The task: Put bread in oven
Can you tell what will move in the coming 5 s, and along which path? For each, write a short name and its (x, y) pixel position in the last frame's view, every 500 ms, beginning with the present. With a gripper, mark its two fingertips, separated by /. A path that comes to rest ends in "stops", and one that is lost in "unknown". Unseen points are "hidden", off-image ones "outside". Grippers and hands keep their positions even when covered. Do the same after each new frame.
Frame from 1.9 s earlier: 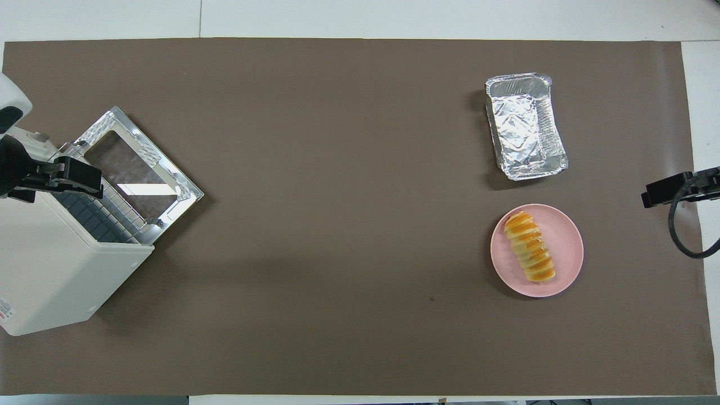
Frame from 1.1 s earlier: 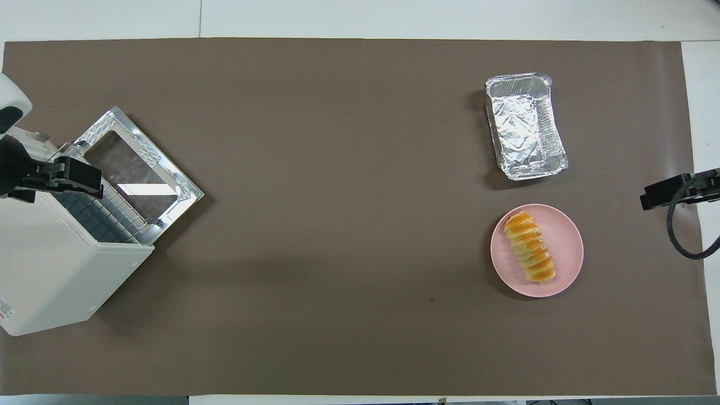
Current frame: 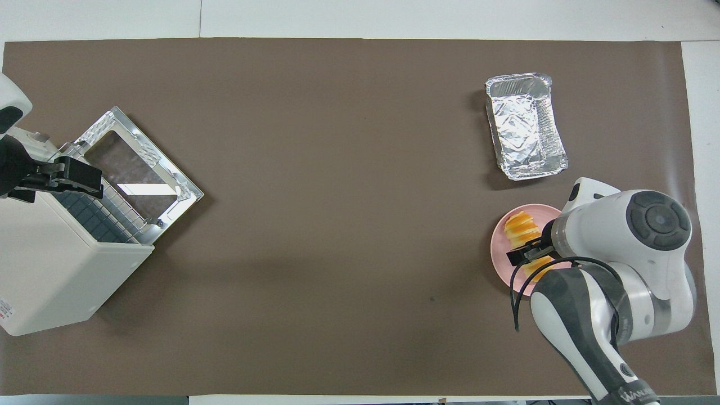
golden bread roll: (530, 247) (530, 247) (528, 247) (528, 247) (533, 247) (558, 217) (551, 181) (538, 145) (528, 121) (521, 125) (516, 127)
robot's right gripper: (553, 235)/(515, 253) (541, 230)/(507, 251) (534, 232)/(508, 250) (525, 237)/(516, 243) (527, 238)/(523, 241) (558, 211)/(553, 213) (557, 152)/(552, 154) (541, 115)/(536, 116) (527, 110)/(522, 111) (523, 116)/(518, 117) (545, 113)/(513, 119)

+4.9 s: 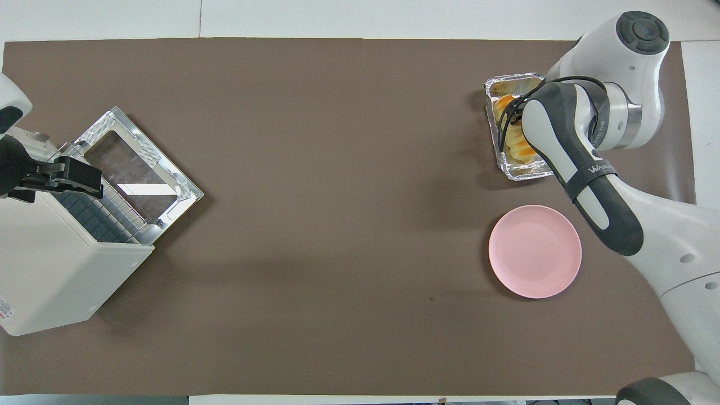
golden bread roll: (516, 127) (514, 128) (512, 129) (515, 129) (519, 130) (507, 128) (432, 134) (351, 153) (321, 173) (316, 183) (315, 185)
aluminium foil tray: (524, 126) (524, 126) (523, 126) (525, 126) (528, 127) (515, 124) (438, 129) (355, 150) (323, 171) (318, 182) (318, 185)
robot's right gripper: (536, 114)/(512, 119) (574, 109)/(534, 117) (577, 111)/(539, 121) (562, 121)/(542, 127) (551, 123)/(550, 124) (548, 121)/(548, 122) (476, 123)/(476, 124) (384, 152)/(383, 152) (348, 183)/(347, 182) (346, 190)/(344, 189) (366, 190)/(332, 187)

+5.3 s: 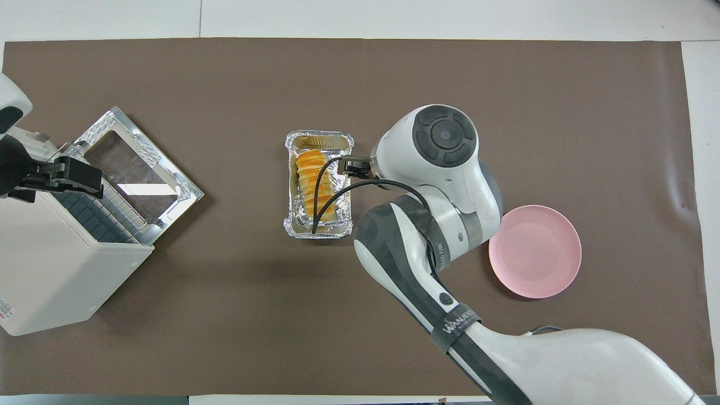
golden bread roll: (315, 185) (315, 185) (315, 185) (315, 185) (315, 185) (315, 185) (315, 185) (268, 179) (158, 161) (99, 180) (85, 203)
aluminium foil tray: (318, 185) (318, 185) (318, 185) (318, 185) (318, 185) (318, 185) (318, 185) (270, 177) (157, 161) (100, 180) (88, 196)
robot's left gripper: (95, 190)/(30, 194) (157, 188)/(94, 184) (301, 138)/(250, 135) (383, 169)/(340, 167) (372, 183)/(337, 183) (362, 196)/(334, 196) (346, 204)/(343, 204) (305, 175)/(304, 175) (185, 139)/(184, 139) (131, 159)/(130, 159) (118, 184)/(117, 185)
robot's right gripper: (399, 177)/(355, 171) (517, 144)/(470, 142) (619, 147)/(567, 151) (678, 182)/(622, 190) (701, 197)/(641, 205) (712, 188)/(652, 195) stops

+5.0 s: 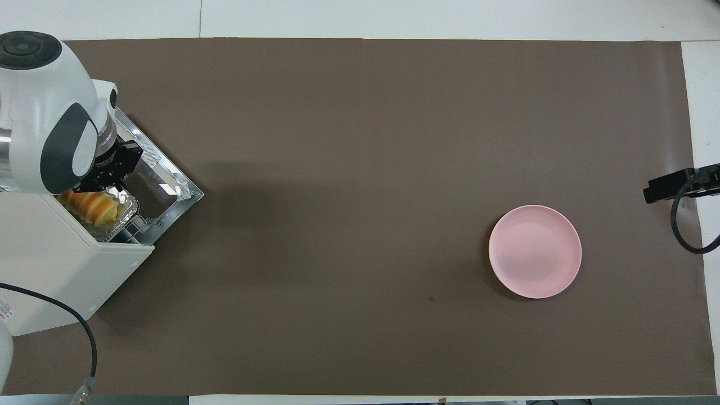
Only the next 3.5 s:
robot's left gripper: (118, 184)/(117, 184) (108, 200)/(107, 200) (115, 184)/(87, 199) (113, 136)/(61, 151) (88, 150)/(24, 154) (70, 188)/(3, 188) (64, 188)/outside (74, 182)/(9, 182)

